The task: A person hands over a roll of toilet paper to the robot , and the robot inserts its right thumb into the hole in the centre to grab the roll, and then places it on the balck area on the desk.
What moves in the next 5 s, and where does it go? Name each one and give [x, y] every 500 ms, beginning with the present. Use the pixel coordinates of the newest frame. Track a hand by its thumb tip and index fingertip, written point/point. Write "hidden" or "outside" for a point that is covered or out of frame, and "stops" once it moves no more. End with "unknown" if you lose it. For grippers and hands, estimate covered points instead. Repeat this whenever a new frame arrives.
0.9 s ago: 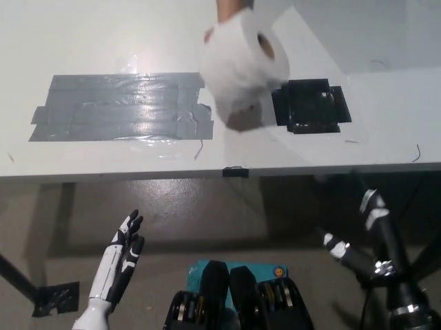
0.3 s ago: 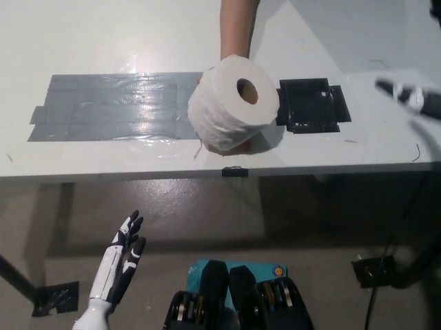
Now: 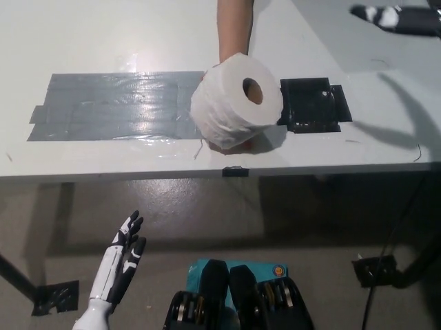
white toilet paper roll: [236, 101] [238, 98] [239, 98] [237, 97] [238, 97] [240, 97] [243, 100] [247, 103] [250, 104] [247, 99] [248, 92]
left white robot hand: [144, 239]/[136, 212] [147, 235]/[139, 208] [150, 231]/[141, 202] [152, 231]/[143, 201] [155, 231]/[145, 200] [158, 230]/[148, 198] [160, 227]/[150, 194] [161, 229]/[151, 196] [163, 231]/[152, 197] [166, 234]/[154, 199] [165, 237]/[154, 203]
right black robot hand: [351, 10]/[403, 0] [275, 23]/[289, 0] [243, 48]/[240, 0] [250, 55]/[245, 9] [259, 66]/[250, 17] [256, 75]/[246, 33] [263, 98]/[249, 52] [266, 104]/[254, 59] [265, 101]/[255, 60] [260, 89]/[246, 53] [266, 88]/[263, 58]
human hand: [203, 80]/[214, 138] [205, 76]/[215, 137] [206, 76]/[216, 137] [204, 76]/[215, 137] [204, 75]/[215, 137] [206, 75]/[217, 137] [211, 77]/[218, 136] [215, 79]/[222, 136] [215, 78]/[223, 134] [210, 76]/[219, 133] [208, 69]/[219, 126]

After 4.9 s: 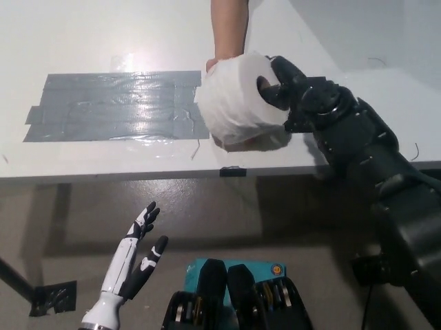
white toilet paper roll: [243, 98] [266, 66] [317, 12] [336, 32] [336, 84] [331, 90] [328, 87] [328, 87] [328, 87] [329, 90] [330, 94]
left white robot hand: [165, 237]/[154, 203] [165, 238]/[154, 204] [165, 239]/[154, 205] [164, 239]/[153, 206] [163, 240]/[153, 207] [166, 241]/[153, 207] [167, 242]/[154, 207] [168, 234]/[155, 199] [169, 219]/[158, 185] [171, 209]/[161, 177] [174, 194]/[164, 162]
right black robot hand: [261, 92]/[258, 60] [287, 73]/[283, 52] [336, 14]/[331, 9] [358, 27]/[356, 11] [348, 68]/[359, 38] [342, 74]/[349, 44] [330, 37]/[346, 22] [320, 1]/[348, 0] outside [310, 131]/[332, 65] [318, 173]/[347, 78]
human hand: [208, 72]/[218, 130] [205, 58]/[222, 113] outside outside outside outside outside outside outside outside outside

